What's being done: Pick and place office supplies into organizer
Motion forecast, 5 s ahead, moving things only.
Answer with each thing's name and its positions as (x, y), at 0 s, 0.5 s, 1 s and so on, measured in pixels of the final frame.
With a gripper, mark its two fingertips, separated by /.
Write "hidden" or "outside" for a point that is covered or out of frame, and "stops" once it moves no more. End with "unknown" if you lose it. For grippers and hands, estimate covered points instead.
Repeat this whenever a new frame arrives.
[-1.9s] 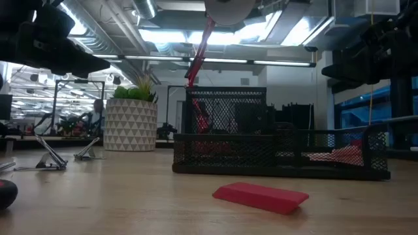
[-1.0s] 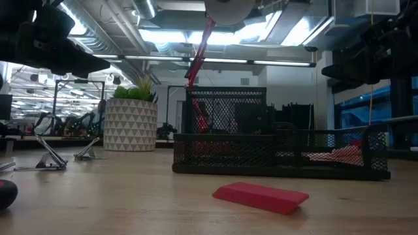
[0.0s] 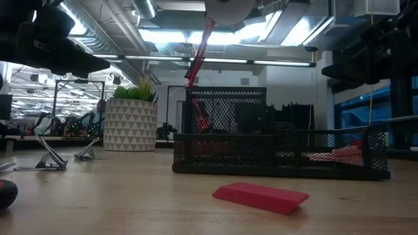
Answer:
robot's right gripper: (323, 73)/(322, 74) (323, 73)/(322, 74) (323, 73)/(322, 74) (323, 73)/(322, 74) (323, 73)/(322, 74) (323, 71)/(322, 72) (323, 73)/(322, 75) (323, 73)/(322, 75) (324, 69)/(321, 77) (317, 45)/(316, 53) (310, 70)/(316, 73)

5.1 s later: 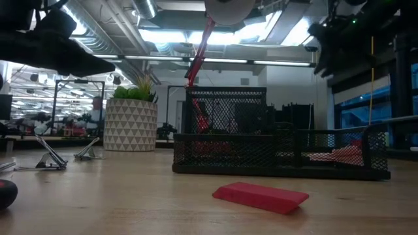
robot's right gripper: (316, 77)/(323, 80) (339, 103)/(346, 103) (337, 110)/(353, 108) (337, 126)/(353, 123) (340, 133)/(356, 130) (341, 131)/(357, 128) (336, 132)/(352, 129) (343, 144)/(358, 139) (336, 146)/(352, 144) stops

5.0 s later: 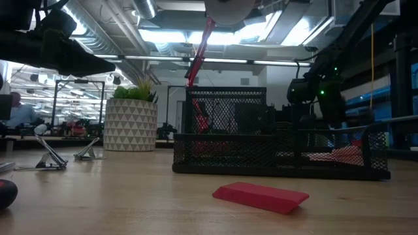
robot's right gripper: (334, 144)/(350, 144) (336, 144)/(352, 145) (339, 144)/(354, 147) (341, 146)/(355, 150) (344, 146)/(357, 150) stops

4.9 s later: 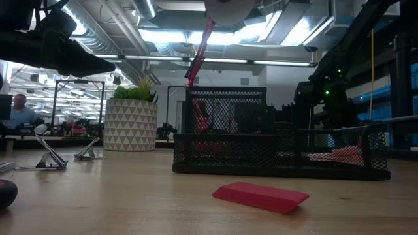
robot's right gripper: (344, 148)/(355, 152) (350, 150)/(356, 152) (353, 151)/(356, 152) (349, 153)/(352, 154) (334, 151)/(335, 151) (304, 148)/(304, 149) (293, 146)/(293, 146) (282, 142)/(282, 142) (280, 143)/(281, 143) (258, 132)/(258, 132) (236, 91)/(236, 91)

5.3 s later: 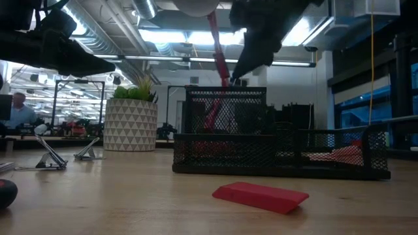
black binder clip: (239, 84) (236, 52) (228, 70) (224, 119) (223, 146) (221, 154) stops
robot's right gripper: (234, 78)/(234, 78) (232, 34)/(232, 34) (219, 66)/(219, 66) (220, 108)/(220, 108) (222, 132)/(222, 132) (222, 132)/(222, 132) (209, 97)/(209, 98) (200, 5)/(202, 23) outside/(207, 5) (231, 78)/(241, 100) (250, 130)/(264, 137)

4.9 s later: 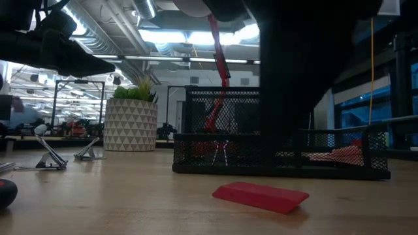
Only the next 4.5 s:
red eraser: (261, 197) (261, 197) (261, 197) (260, 197) (260, 197) (260, 196) (248, 160) (236, 124) (229, 103) (227, 105)
robot's right gripper: (267, 141)/(278, 143) (216, 122)/(241, 135) (202, 120)/(236, 137) (225, 165)/(242, 165) (232, 194)/(247, 188) (245, 230)/(257, 218) (245, 225)/(251, 219) (234, 180)/(240, 178) (215, 98)/(218, 98) (221, 109)/(223, 107)

